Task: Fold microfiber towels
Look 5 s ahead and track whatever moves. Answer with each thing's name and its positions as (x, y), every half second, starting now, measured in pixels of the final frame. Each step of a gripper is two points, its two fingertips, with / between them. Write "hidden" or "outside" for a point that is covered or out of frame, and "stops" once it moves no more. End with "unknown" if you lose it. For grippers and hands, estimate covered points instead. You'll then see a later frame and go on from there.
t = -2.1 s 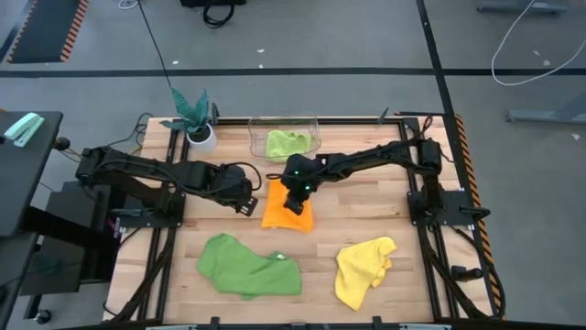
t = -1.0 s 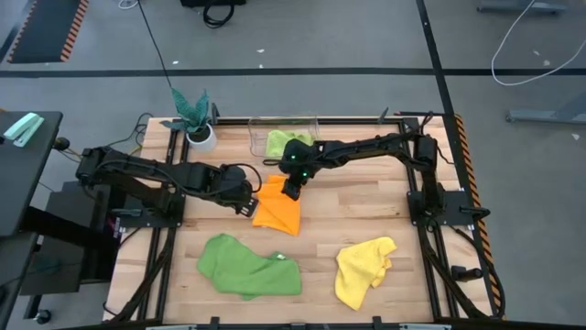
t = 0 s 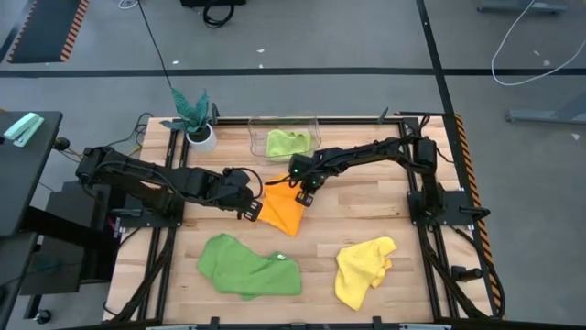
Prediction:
orange microfiber towel: (283, 204) (291, 210) (296, 213) (299, 210) (302, 205) (304, 197) stops
robot's left gripper: (250, 200)/(251, 201) (248, 199)/(249, 200) (261, 195)/(262, 195) (264, 206)/(264, 206) (265, 205)/(266, 205) (254, 200)/(255, 201) (256, 198)/(256, 199) (258, 201)/(259, 201) (256, 201)/(258, 202) (283, 208)/(285, 210) (299, 203)/(304, 208)
robot's right gripper: (305, 191)/(306, 190) (326, 201)/(326, 201) (312, 192)/(312, 192) (308, 195)/(308, 195) (311, 193)/(311, 193) (339, 184)/(339, 184) (327, 184)/(327, 184) (340, 196)/(340, 196) (335, 213)/(335, 213) (324, 181)/(325, 181) (342, 175)/(344, 172)

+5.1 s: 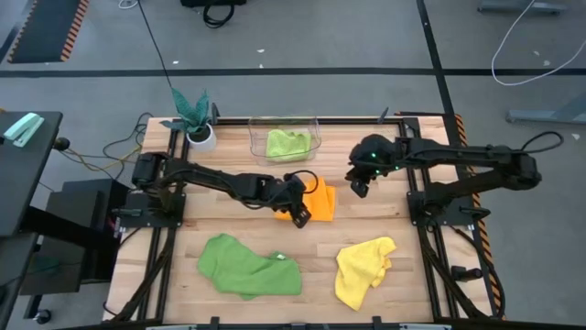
robot's left gripper: (302, 203)/(307, 208) (306, 209)/(310, 215) (304, 208)/(307, 214) (302, 208)/(306, 214) (301, 209)/(304, 214) (307, 204)/(308, 205) (298, 192)/(298, 192) (290, 181)/(290, 182) (285, 175)/(286, 176) (282, 172)/(287, 177) (275, 167)/(282, 173)
robot's right gripper: (346, 179)/(347, 175) (345, 184)/(347, 180) (344, 184)/(345, 180) (343, 183)/(344, 179) (343, 183)/(344, 179) (343, 183)/(344, 179) (345, 184)/(346, 180) (349, 189)/(351, 185) stops

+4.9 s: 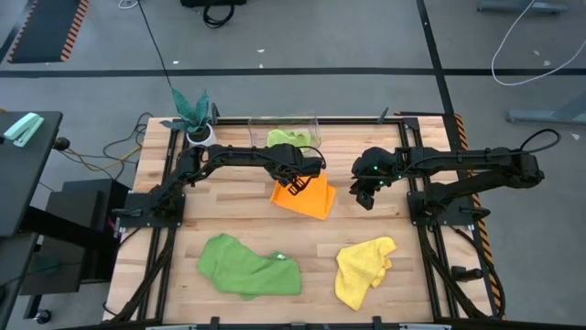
robot's left gripper: (275, 169)/(281, 175) (277, 164)/(284, 169) (278, 165)/(284, 172) (274, 160)/(281, 166) (276, 161)/(282, 168) (281, 161)/(286, 167) stops
robot's right gripper: (350, 193)/(351, 189) (340, 193)/(342, 189) (329, 184)/(331, 182) (326, 180)/(328, 179) (327, 178)/(330, 176) (325, 177)/(330, 175) (325, 179)/(330, 178) (320, 182)/(324, 180) stops

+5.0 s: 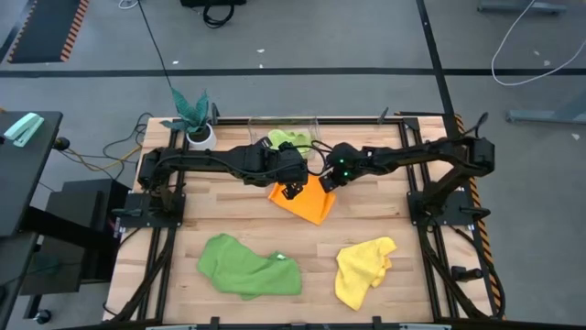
orange microfiber towel: (303, 197) (307, 201) (313, 206) (320, 212) (325, 216) (326, 216) (327, 216) (327, 216) (327, 216) (328, 215) (327, 206)
robot's left gripper: (284, 161)/(288, 165) (283, 158)/(286, 162) (283, 158)/(286, 162) (280, 155)/(282, 159) (276, 162)/(279, 166) (280, 191)/(282, 195) (301, 217)/(304, 221) (296, 226)/(299, 229) (311, 224)/(312, 226) (308, 222)/(309, 223) (307, 206)/(308, 206)
robot's right gripper: (322, 184)/(322, 184) (328, 198)/(328, 198) (333, 210)/(333, 210) (338, 225)/(340, 224) (347, 230)/(353, 224) (353, 226)/(359, 219) (349, 200)/(355, 193) (351, 190)/(355, 183) stops

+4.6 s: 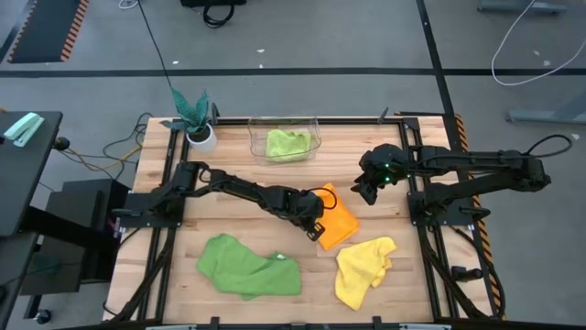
orange microfiber towel: (328, 215) (327, 205) (322, 202) (320, 202) stops
robot's left gripper: (308, 220)/(309, 221) (307, 205)/(308, 206) (306, 208)/(307, 209) (293, 227)/(293, 227) (290, 225)/(291, 226) (290, 220)/(292, 221) (291, 219)/(291, 219) (290, 218)/(292, 219) (296, 206)/(296, 206) (269, 174)/(271, 175) (227, 172)/(227, 172)
robot's right gripper: (351, 190)/(355, 182) (351, 190)/(355, 182) (358, 185)/(363, 179) (362, 193)/(362, 193) (359, 205)/(359, 204) (348, 213)/(348, 213) (341, 225)/(341, 225) (348, 220)/(348, 219) (345, 208)/(345, 207) (345, 203)/(345, 202) (344, 203)/(345, 202)

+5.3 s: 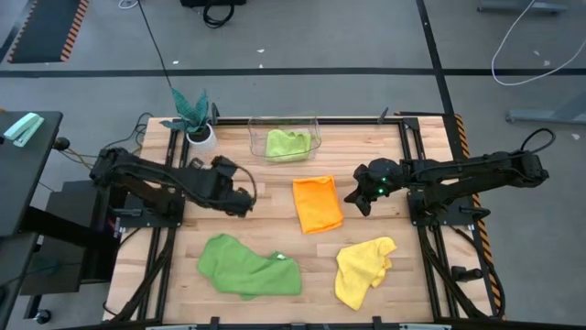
orange microfiber towel: (318, 204) (318, 204) (318, 204) (318, 204) (318, 204) (318, 204) (318, 204) (322, 205) (327, 205) stops
robot's left gripper: (222, 174)/(223, 174) (261, 204)/(262, 204) (274, 206)/(276, 205) (286, 207)/(290, 207) (295, 210)/(301, 208) (293, 207)/(301, 205) (295, 205)/(302, 203) (306, 207)/(314, 205) (309, 210)/(317, 209) (313, 207)/(320, 206) (313, 207)/(320, 207)
robot's right gripper: (344, 201)/(344, 200) (343, 202)/(343, 202) (343, 204)/(343, 203) (343, 205)/(343, 202) (343, 205)/(344, 201) (343, 208)/(344, 204) (342, 206)/(343, 202) (342, 208)/(343, 204) (342, 207)/(343, 203) (354, 196)/(358, 194) (353, 202)/(354, 202)

